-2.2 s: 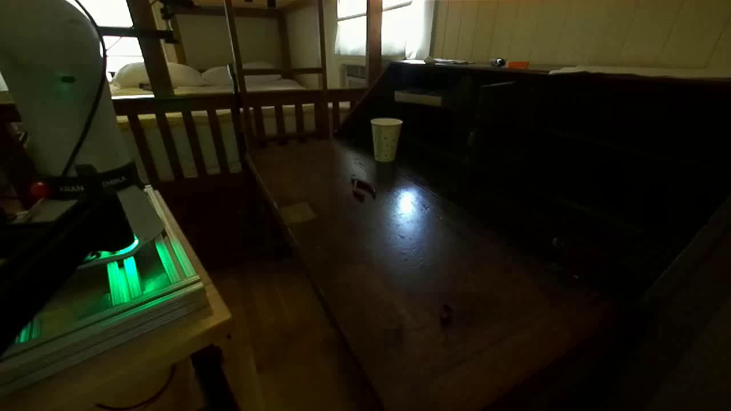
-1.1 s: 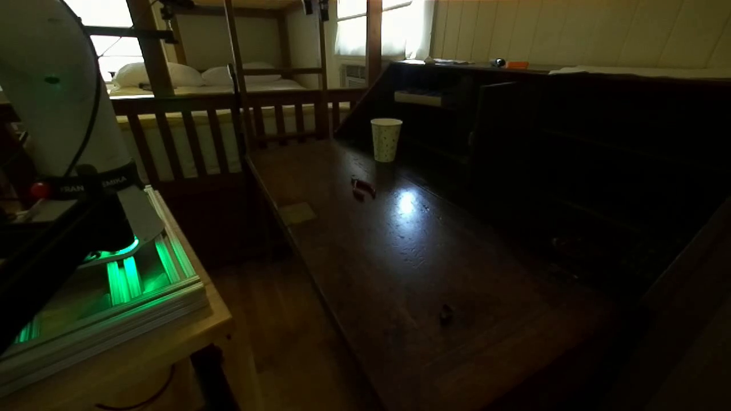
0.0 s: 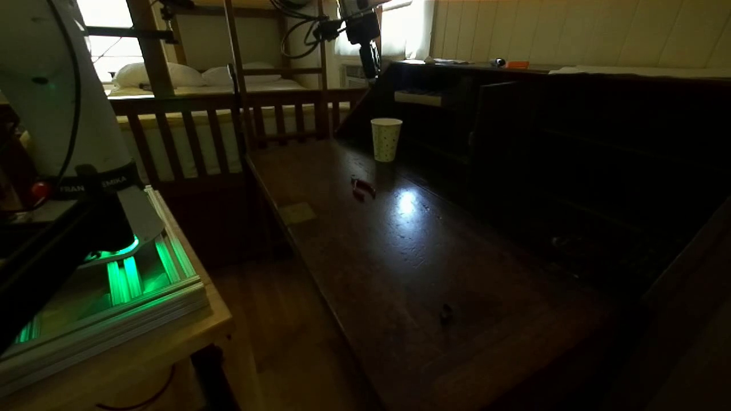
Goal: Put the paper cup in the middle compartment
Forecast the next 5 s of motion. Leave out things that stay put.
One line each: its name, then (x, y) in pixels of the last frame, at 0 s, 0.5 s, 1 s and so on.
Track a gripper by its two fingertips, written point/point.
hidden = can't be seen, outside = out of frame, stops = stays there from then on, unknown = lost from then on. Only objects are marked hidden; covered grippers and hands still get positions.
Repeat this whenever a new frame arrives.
patterned paper cup: (386, 139) (386, 139) (386, 139) (386, 139) (384, 139) (387, 134) (415, 113) (440, 101) (447, 107) (453, 113) (465, 119)
gripper: (378, 92)/(380, 85) (373, 108)/(376, 101) (377, 117)/(380, 109) (379, 132)/(382, 122) (380, 134)/(382, 130) (381, 131)/(382, 130) (413, 101)/(414, 100) (437, 96)/(438, 96) (437, 104)/(437, 104) (444, 105)/(445, 104) (460, 115)/(460, 115)

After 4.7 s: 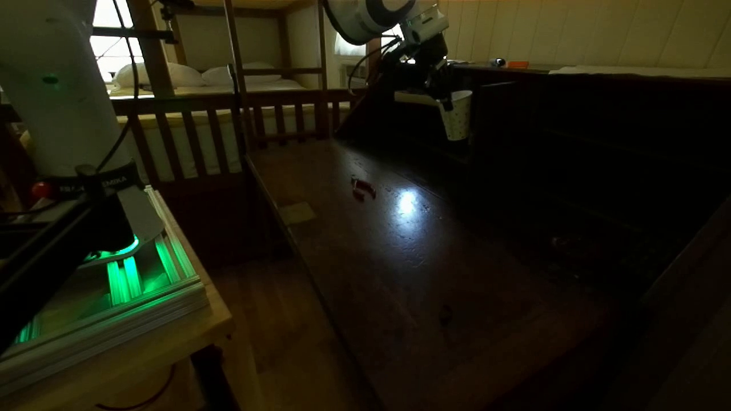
patterned paper cup: (456, 115) (472, 121) (482, 129) hidden hidden hidden hidden hidden hidden hidden hidden
gripper: (450, 109)/(450, 108) (466, 117)/(467, 117) (473, 123)/(474, 122) (482, 129)/(482, 128) (483, 133)/(485, 131) (481, 134)/(490, 121) (475, 135)/(489, 114) (479, 133)/(488, 110) (478, 128)/(484, 100) (481, 112)/(486, 82) (478, 106)/(486, 76)

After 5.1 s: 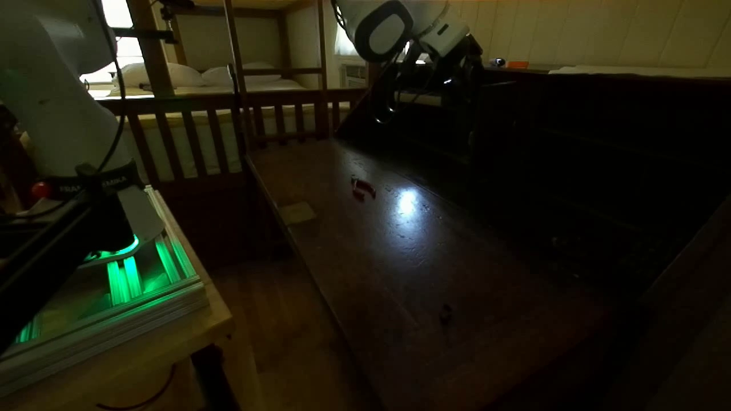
gripper: (474, 106)/(483, 78) (430, 120)/(441, 102) (429, 121)/(436, 108) (451, 127)/(452, 123) (464, 134)/(464, 134) (479, 139)/(479, 139) (489, 140)/(488, 140) (495, 140)/(495, 140) (500, 141)/(500, 141) (469, 133)/(468, 129) (422, 105)/(431, 105)

